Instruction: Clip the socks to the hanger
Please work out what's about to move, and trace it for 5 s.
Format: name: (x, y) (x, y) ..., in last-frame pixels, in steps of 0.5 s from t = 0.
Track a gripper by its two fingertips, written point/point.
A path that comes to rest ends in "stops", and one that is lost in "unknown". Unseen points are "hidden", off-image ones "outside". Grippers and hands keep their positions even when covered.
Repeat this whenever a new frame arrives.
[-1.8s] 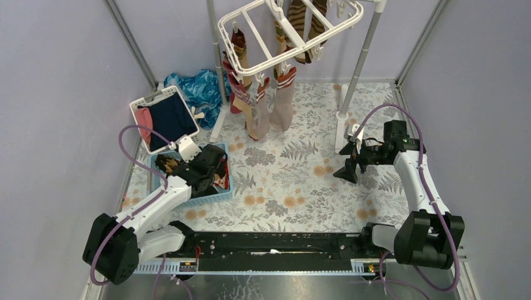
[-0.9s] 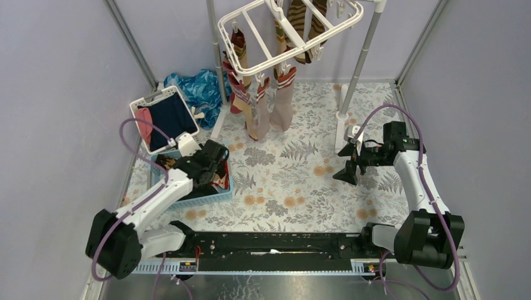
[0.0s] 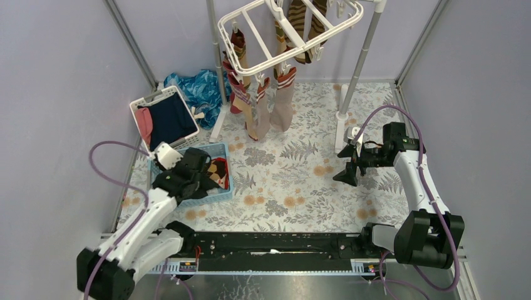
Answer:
black sock: (204, 181) (201, 163) (203, 165) (207, 174) (207, 176) (205, 169) (214, 153) (241, 152) (267, 160) (276, 159) (286, 164)
robot's left gripper: (190, 170)/(190, 170) (192, 145)/(192, 145) (190, 151)/(190, 151) (183, 175)/(195, 165) (195, 173)/(207, 163) (205, 173)/(205, 173) (218, 150)/(218, 150) (237, 142)/(237, 142) (275, 157)/(275, 157) (283, 154)/(283, 154) (281, 150)/(281, 150)
robot's right gripper: (333, 178)/(337, 157) (332, 178)/(336, 156) (332, 179)/(336, 157) (332, 179)/(336, 157) (332, 179)/(335, 157) (332, 179)/(336, 157) (331, 179)/(334, 156) (328, 183)/(328, 157) (307, 185)/(300, 159) (298, 184)/(291, 162) (292, 171)/(291, 169)

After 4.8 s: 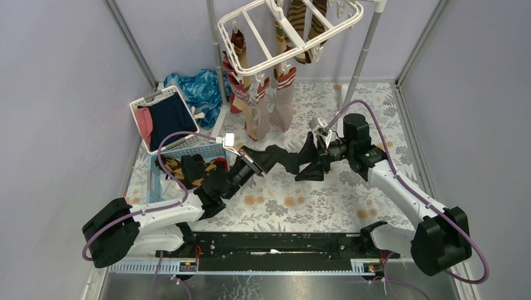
black sock: (282, 158) (292, 172) (303, 186) (301, 195) (296, 198) (293, 197) (294, 192) (296, 189) (298, 190) (299, 186) (296, 168)
robot's left gripper: (283, 151)/(283, 151) (273, 157)/(278, 158) (277, 170)/(284, 189) (304, 175)/(307, 193) (314, 182)/(314, 182) (295, 185)/(295, 185) (292, 176)/(292, 176) (295, 171)/(300, 183) (294, 176)/(299, 189) (299, 187)/(299, 187) (299, 165)/(299, 165)
robot's right gripper: (294, 179)/(290, 166) (295, 170)/(295, 170) (315, 183)/(315, 183) (318, 188)/(318, 188) (318, 190)/(314, 180) (312, 198)/(304, 172) (303, 182)/(302, 180) (305, 183)/(305, 183) (306, 185)/(306, 185) (310, 190)/(305, 173) (333, 121)/(340, 96)

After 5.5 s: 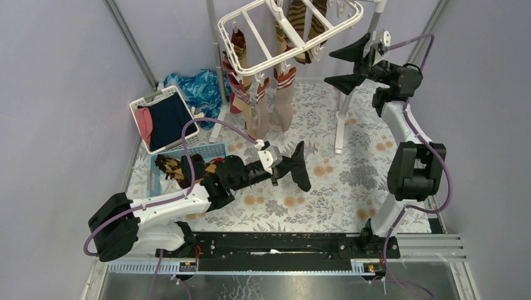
robot's right gripper: (324, 78)/(329, 53) (312, 67)/(314, 42) (309, 64)/(309, 42) (307, 69)/(310, 51) (312, 64)/(314, 43) (311, 61)/(313, 45) (310, 65)/(312, 43) (307, 65)/(309, 43) (306, 63)/(308, 41) (312, 61)/(314, 40) (314, 61)/(315, 43)

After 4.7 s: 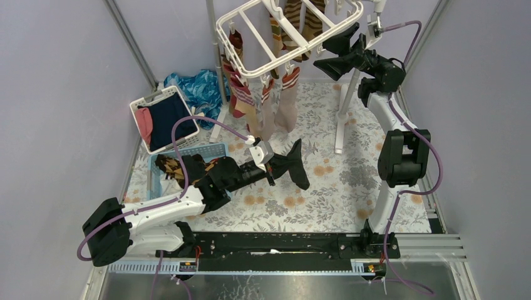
robot's right gripper: (314, 61)/(316, 42) (314, 60)/(316, 42) (315, 58)/(316, 39) (309, 61)/(311, 39) (303, 63)/(305, 40) (299, 65)/(301, 43) (301, 63)/(303, 43) (303, 62)/(304, 44) (304, 61)/(304, 45) (305, 56)/(304, 46) (305, 53)/(304, 49)

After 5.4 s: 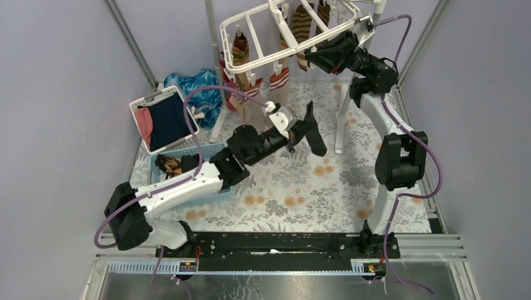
black sock: (313, 131) (308, 110) (310, 102) (313, 95) stops
robot's left gripper: (312, 122)/(312, 122) (310, 98)/(310, 98) (313, 87)/(313, 87) (314, 81)/(314, 81) (312, 83)/(312, 83) (312, 83)/(312, 83) (313, 79)/(313, 79) stops

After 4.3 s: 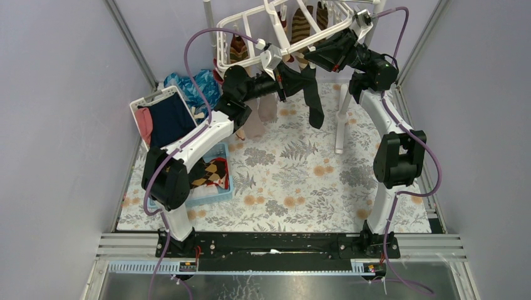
black sock: (313, 97) (313, 97) (313, 96) (311, 97) (306, 105) (303, 102) (304, 104) (301, 102) (300, 101) (301, 99) (303, 97)
robot's left gripper: (310, 76)/(310, 76) (311, 77)/(311, 77) (310, 75)/(310, 75) (311, 83)/(311, 83) (306, 91)/(306, 91) (308, 81)/(308, 81) (308, 90)/(308, 90) (309, 81)/(309, 81) (303, 85)/(303, 85) (305, 83)/(305, 83) (306, 82)/(306, 82)

